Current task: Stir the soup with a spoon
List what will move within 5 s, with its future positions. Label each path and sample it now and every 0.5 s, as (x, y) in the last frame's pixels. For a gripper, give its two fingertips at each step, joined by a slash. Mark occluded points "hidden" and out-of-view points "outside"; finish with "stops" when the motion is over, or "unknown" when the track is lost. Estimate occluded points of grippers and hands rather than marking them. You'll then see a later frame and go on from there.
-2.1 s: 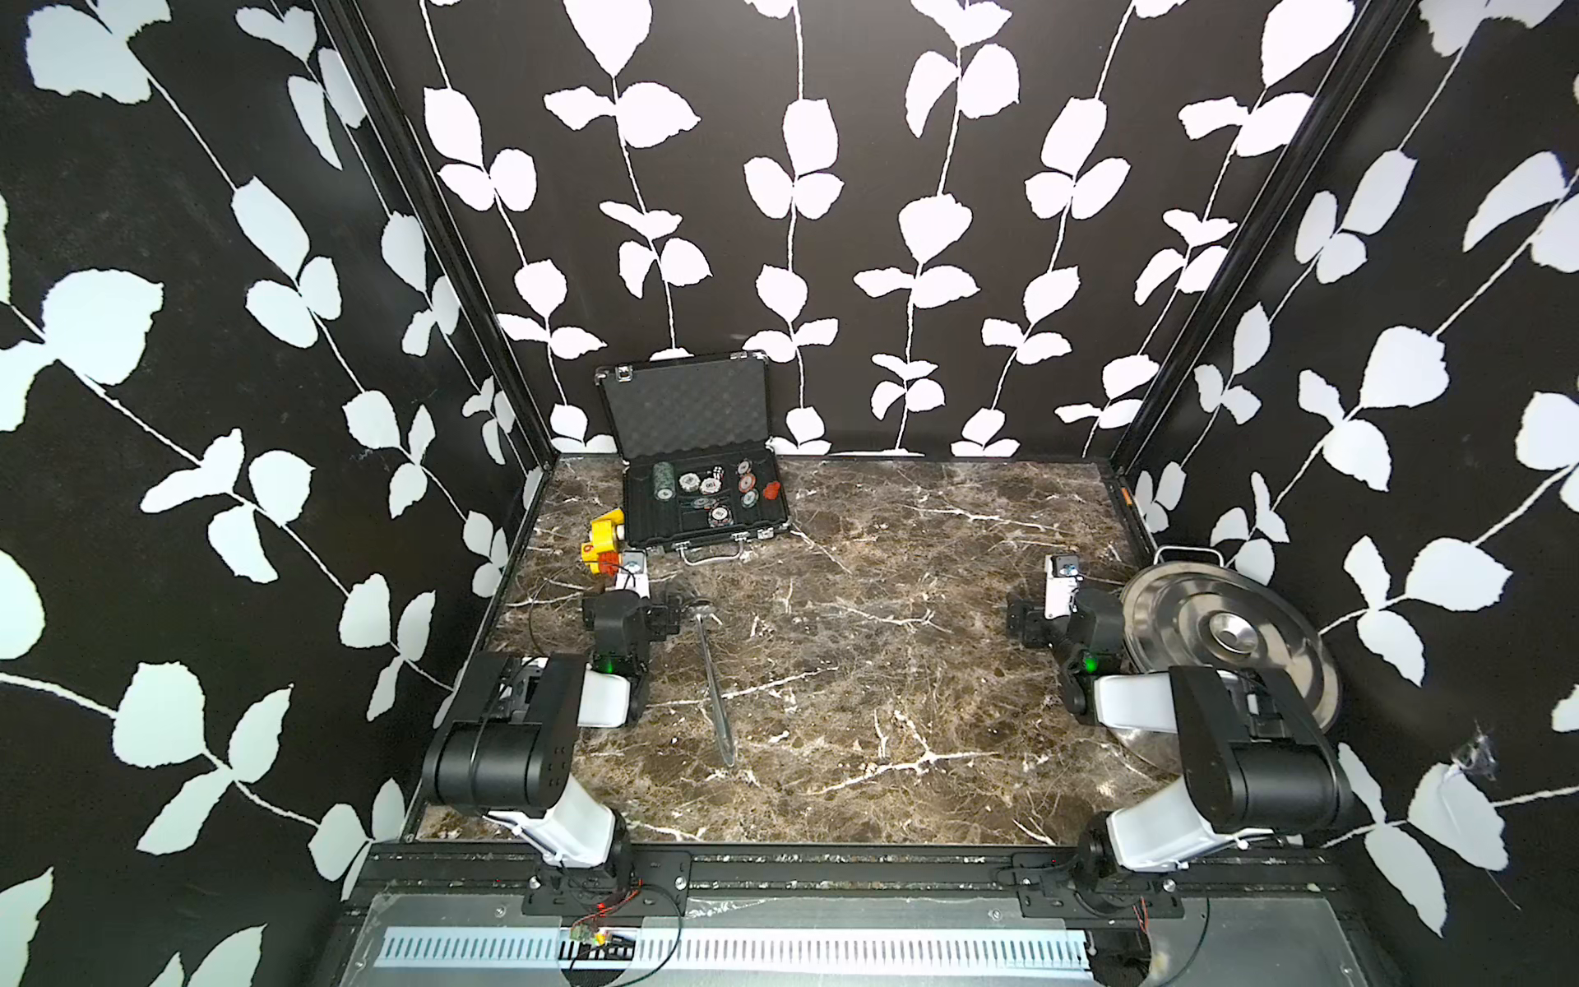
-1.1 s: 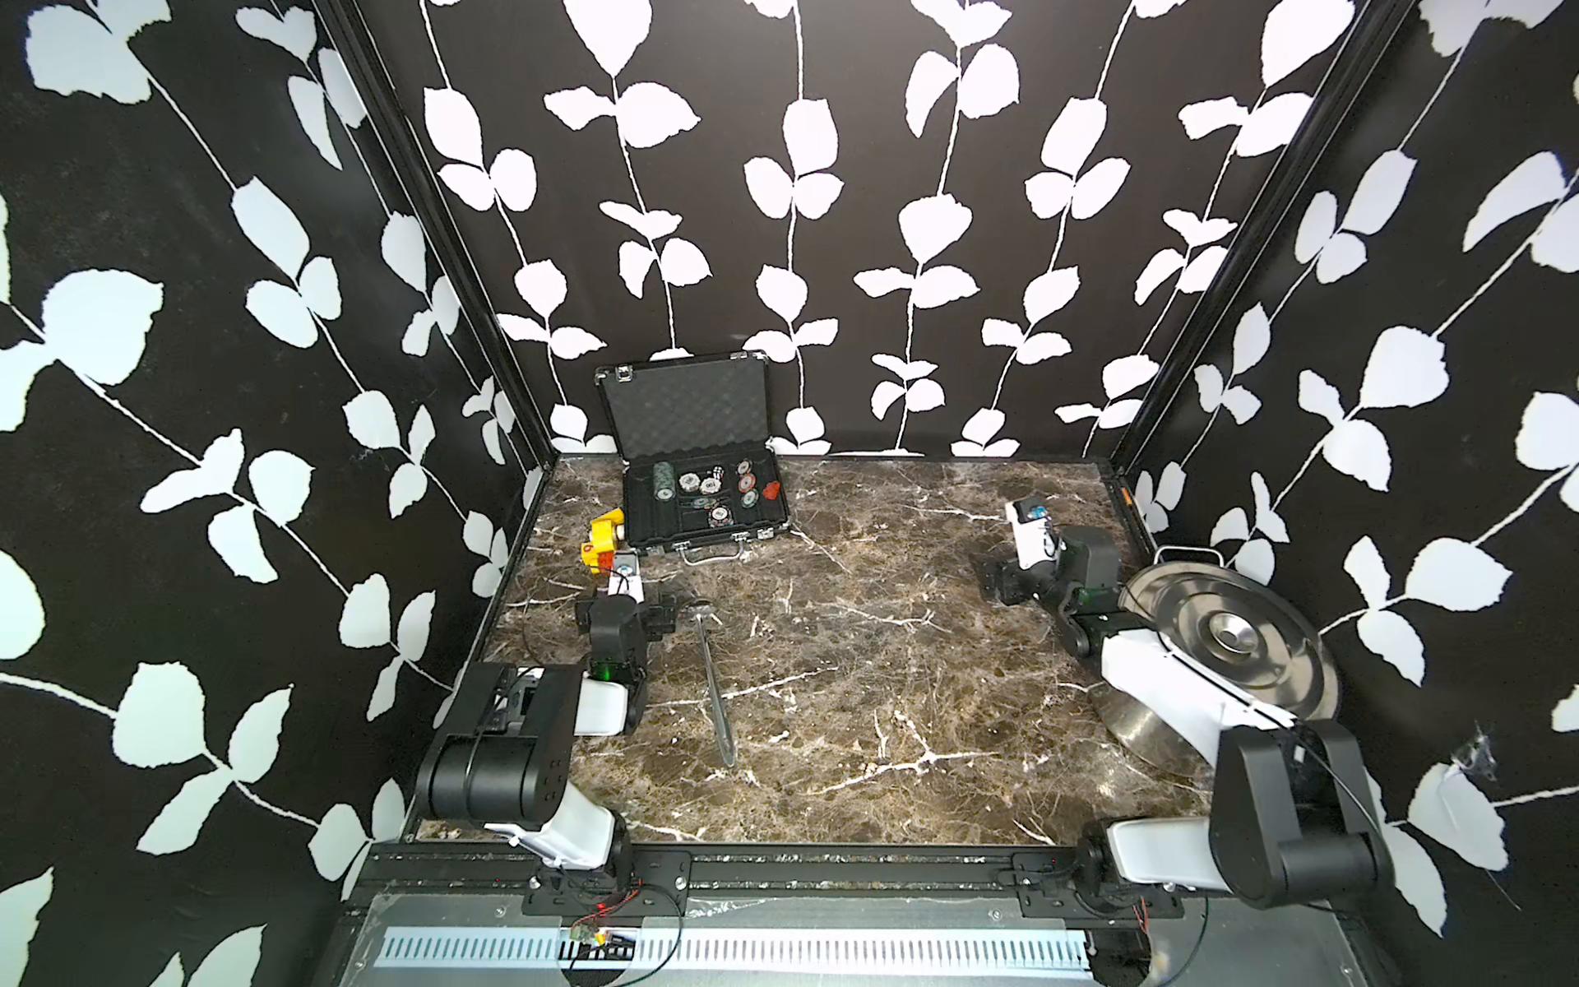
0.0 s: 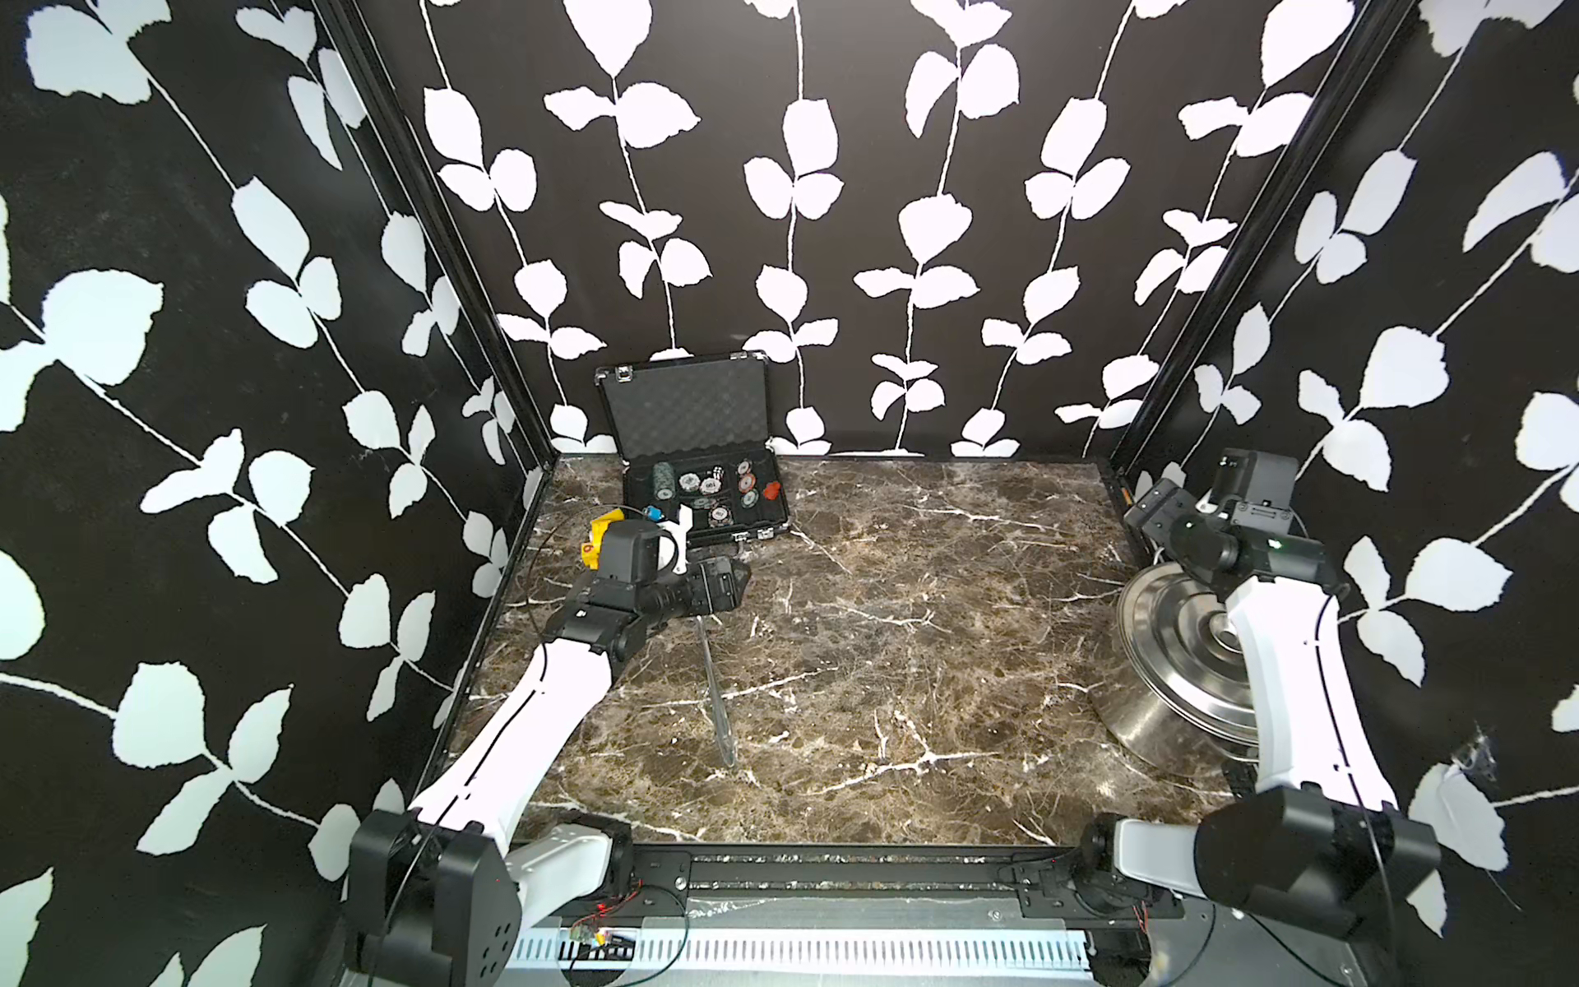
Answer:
steel stock pot: (1211, 671) (1211, 671) (1211, 671) (1211, 671) (1211, 671) (1203, 664) (1183, 646) (1173, 639) (1172, 639) (1169, 637) (1162, 630)
steel pot lid: (1229, 649) (1229, 649) (1229, 649) (1229, 649) (1229, 649) (1219, 642) (1194, 626) (1182, 618) (1179, 617) (1176, 615) (1168, 608)
left gripper: (747, 570)/(733, 590) (743, 585)/(728, 607) (743, 585)/(728, 607) (742, 585)/(728, 607) (741, 585)/(728, 607) (739, 585)/(726, 608) (734, 587)/(722, 611) (724, 590)/(713, 615) stops
right gripper: (1130, 511)/(1150, 540) (1123, 521)/(1145, 553) (1123, 521)/(1148, 555) (1127, 522)/(1151, 555) (1137, 529)/(1156, 557) (1108, 530)/(1125, 554) (1021, 523)/(1039, 546) (1013, 528)/(1030, 551) (1061, 540)/(1075, 565) stops

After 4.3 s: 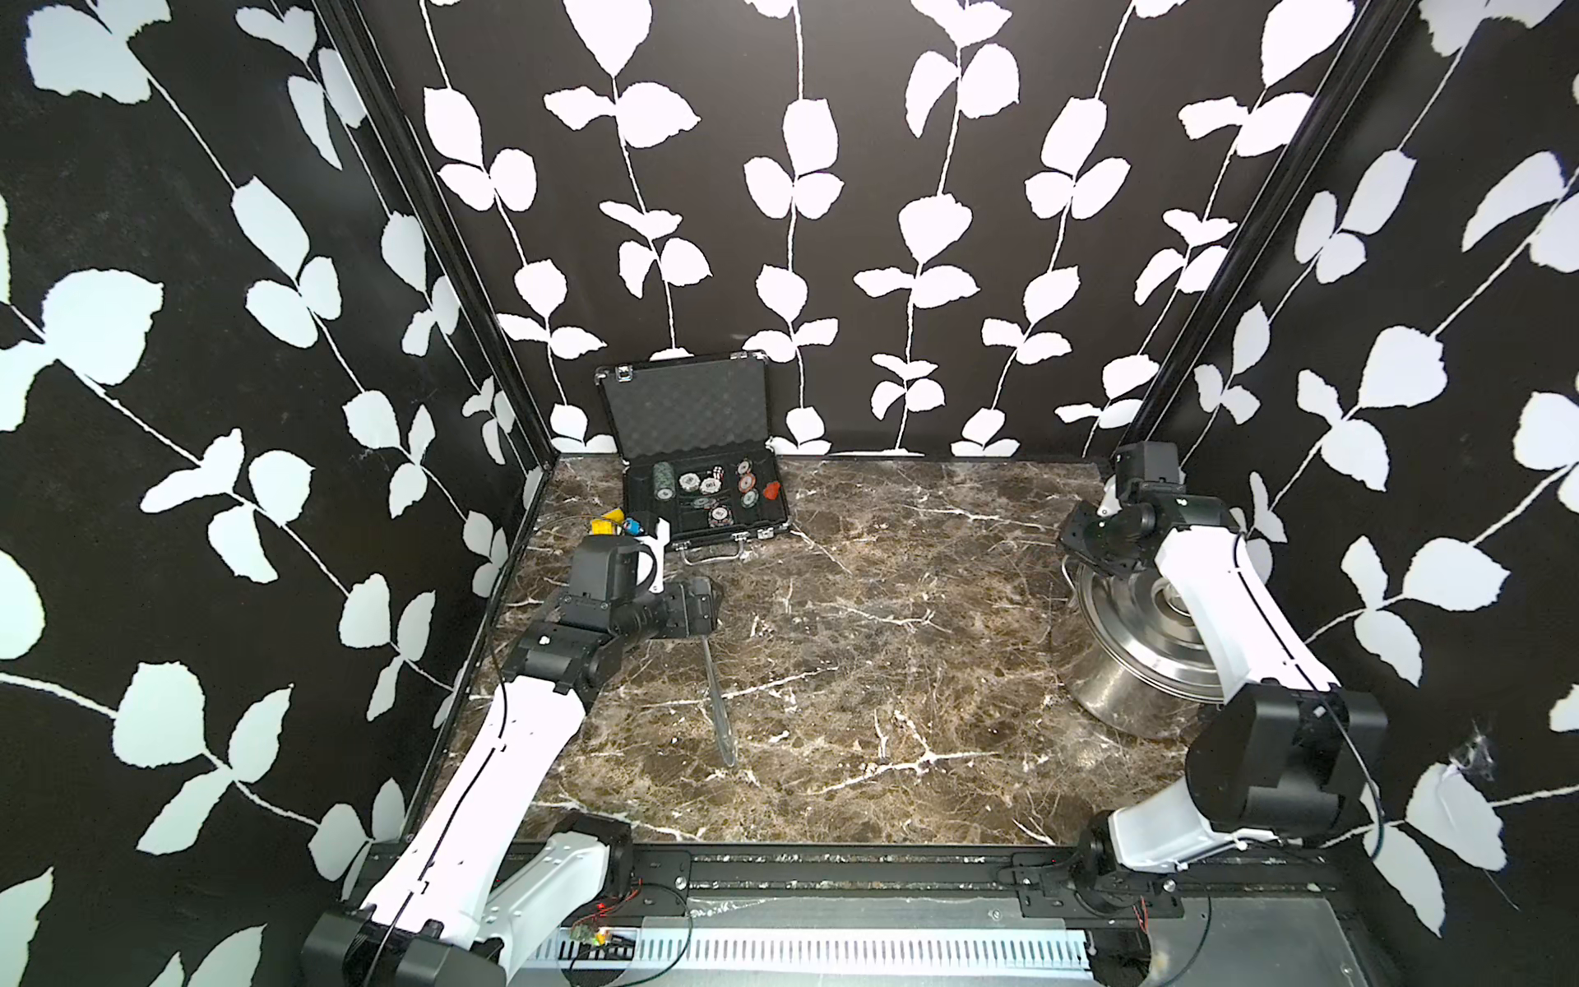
steel stock pot: (1172, 639) (1164, 632) (1156, 625) (1086, 618) (967, 614) (904, 616) (888, 617) stops
steel pot lid: (1179, 617) (1171, 610) (1162, 603) (1093, 595) (974, 591) (908, 593) (891, 595) stops
right gripper: (1061, 540)/(1073, 565) (1054, 544)/(1065, 566) (1047, 548)/(1058, 567) (979, 566)/(989, 581) (861, 599)/(871, 611) (797, 621)/(807, 634) (794, 620)/(807, 635) (828, 598)/(850, 618) (862, 576)/(892, 600) (866, 565)/(900, 587) (871, 571)/(899, 589)

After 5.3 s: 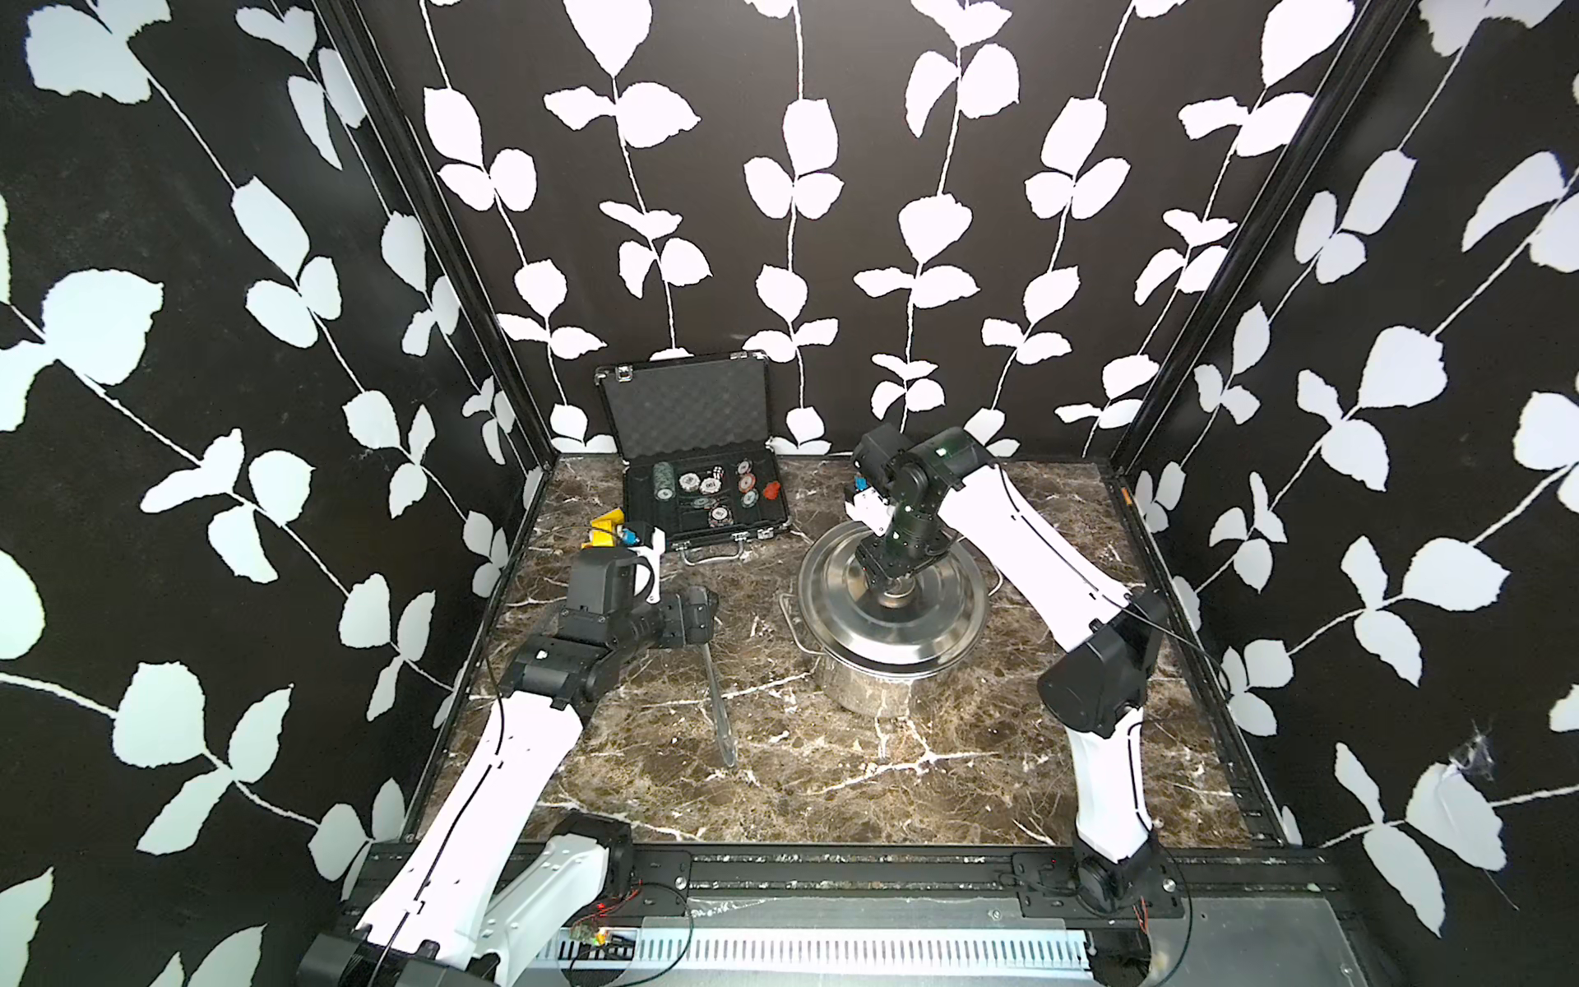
steel pot lid: (891, 595) (894, 584) (919, 562) (1028, 547) (1108, 628) (1075, 647) stops
left gripper: (718, 597)/(708, 624) (717, 597)/(707, 624) (715, 597)/(705, 624) (713, 597)/(703, 624) (713, 597)/(703, 624) (713, 597)/(703, 624) (717, 598)/(707, 627) (720, 609)/(715, 641) (717, 624)/(717, 664) (712, 636)/(715, 680) (712, 615)/(716, 641)
right gripper: (873, 575)/(898, 590) (878, 564)/(900, 579) (903, 542)/(926, 557) (1015, 528)/(1038, 543) (1094, 601)/(1116, 616) (1062, 623)/(1085, 638) (1055, 628)/(1082, 645) (1054, 612)/(1083, 633) (1029, 592)/(1053, 617) (988, 577)/(1009, 607) (901, 601)/(924, 630)

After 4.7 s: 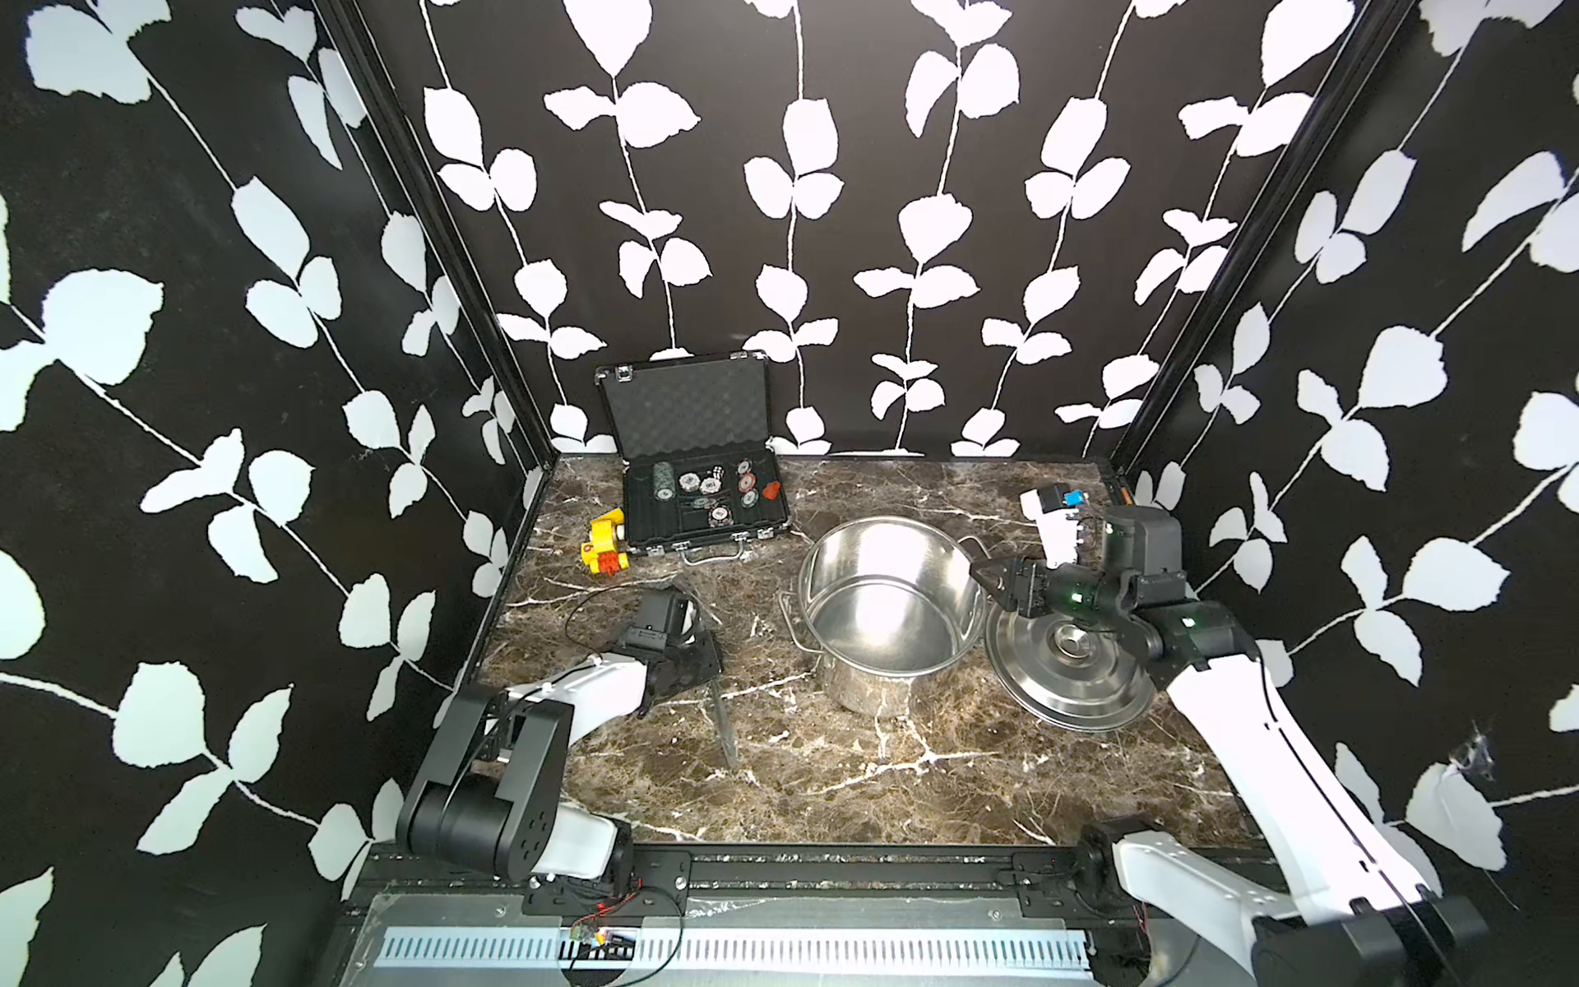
metal ladle with grey handle: (711, 669) (711, 632) (718, 603) (736, 596) (741, 599) (746, 583) (835, 553) (914, 564) (945, 598) (896, 636) (854, 609)
left gripper: (711, 642)/(715, 676) (712, 602)/(717, 623) (722, 569)/(726, 582) (744, 556)/(745, 570) (751, 557)/(751, 572) (760, 549)/(751, 589) (738, 587)/(718, 639) (732, 611)/(708, 661) (738, 612)/(715, 659) (728, 622)/(705, 671) (724, 626)/(701, 675)
right gripper: (972, 570)/(997, 602) (866, 616)/(887, 643) (782, 634)/(804, 671) (753, 619)/(772, 678) (746, 641)/(755, 669) (749, 619)/(754, 631) (859, 582)/(867, 592) (935, 575)/(945, 586) (952, 591)/(962, 603) (904, 625)/(915, 635) (857, 589)/(869, 599)

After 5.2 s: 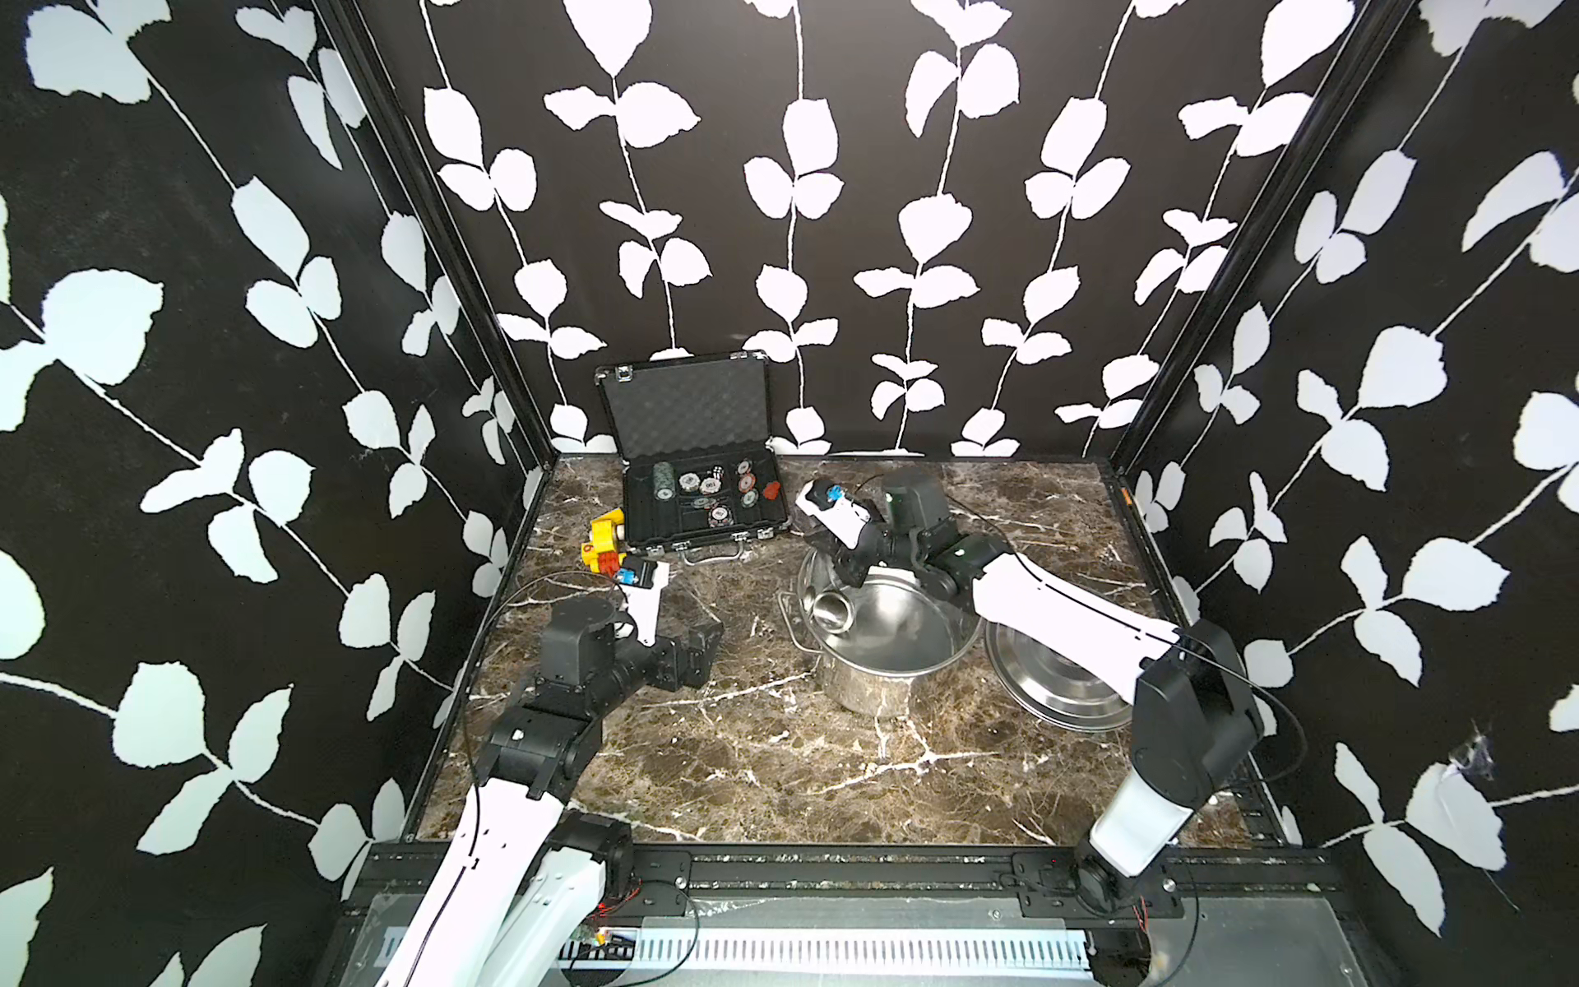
metal ladle with grey handle: (839, 592) (893, 577) (947, 614) (899, 647) (838, 601) (886, 577) (940, 602) (910, 651) (843, 624) (846, 582) (910, 575)
right gripper: (839, 568)/(851, 577) (898, 553)/(910, 563) (952, 590)/(965, 600) (908, 636)/(921, 646) (841, 584)/(853, 594) (891, 555)/(903, 565) (950, 587)/(962, 597) (925, 646)/(938, 656) (849, 614)/(861, 624) (856, 563)/(868, 572) (925, 553)/(938, 563)

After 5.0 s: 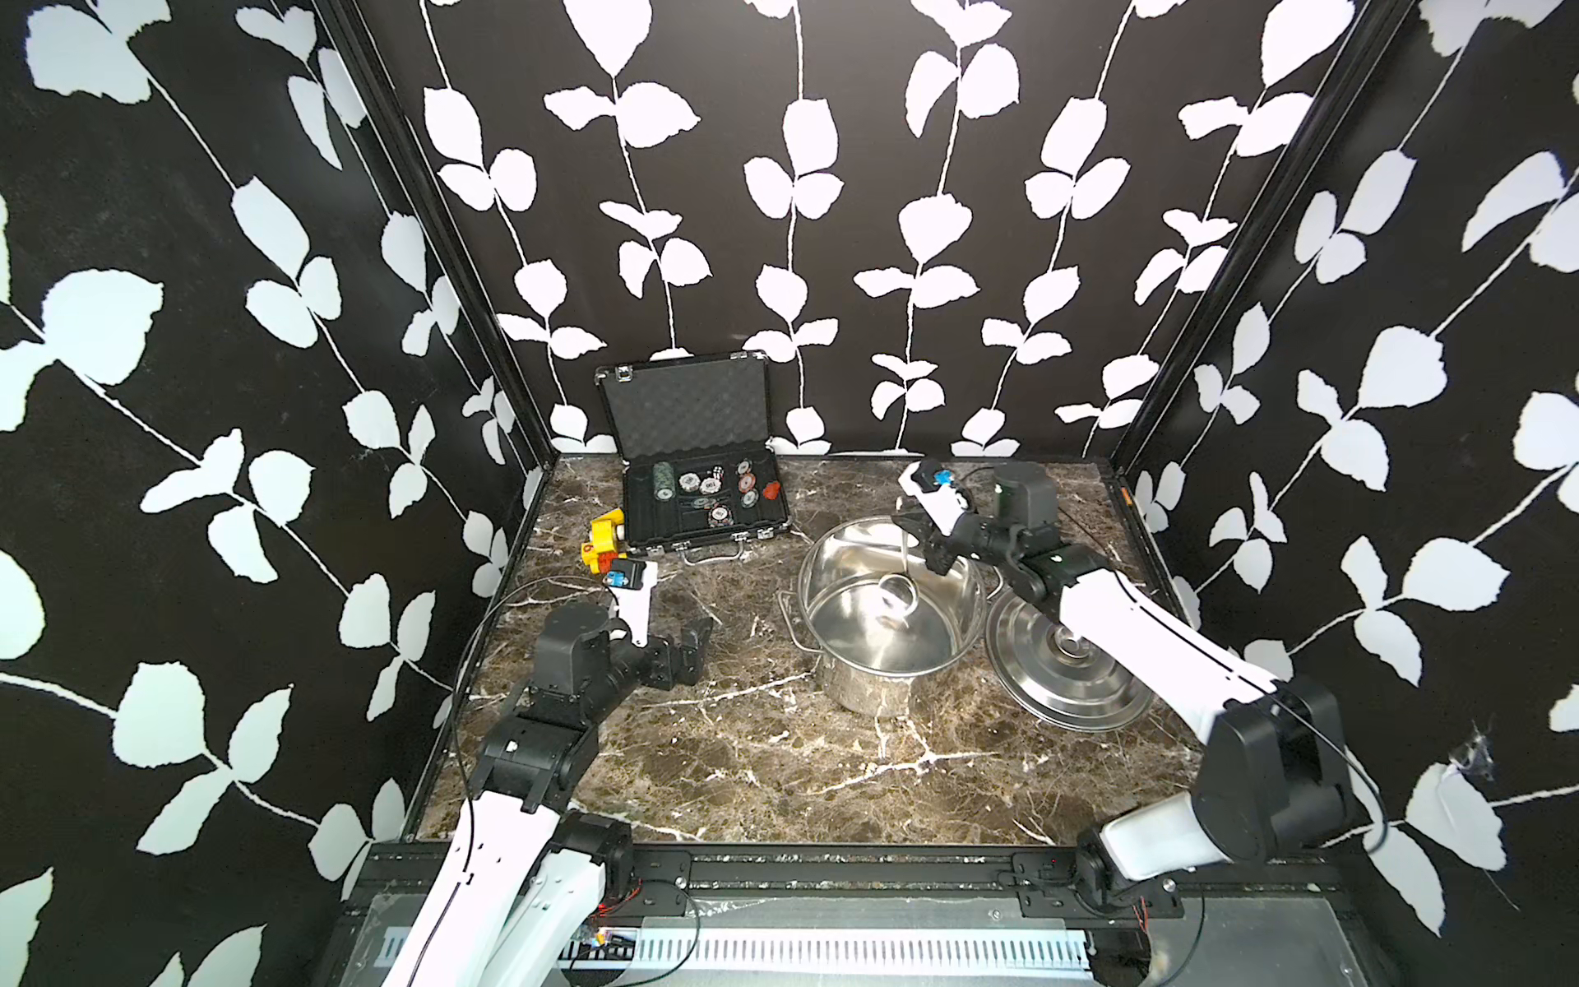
metal ladle with grey handle: (910, 575) (950, 612) (933, 642) (844, 629) (851, 582) (925, 582) (943, 619) (909, 630) (839, 612) (878, 572) (940, 592)
right gripper: (925, 553)/(938, 563) (965, 595)/(977, 605) (943, 642)/(955, 651) (851, 619)/(864, 629) (861, 560)/(873, 570) (940, 560)/(952, 570) (956, 607)/(969, 617) (918, 626)/(931, 636) (846, 600)/(859, 609) (888, 550)/(901, 560) (957, 572)/(970, 582)

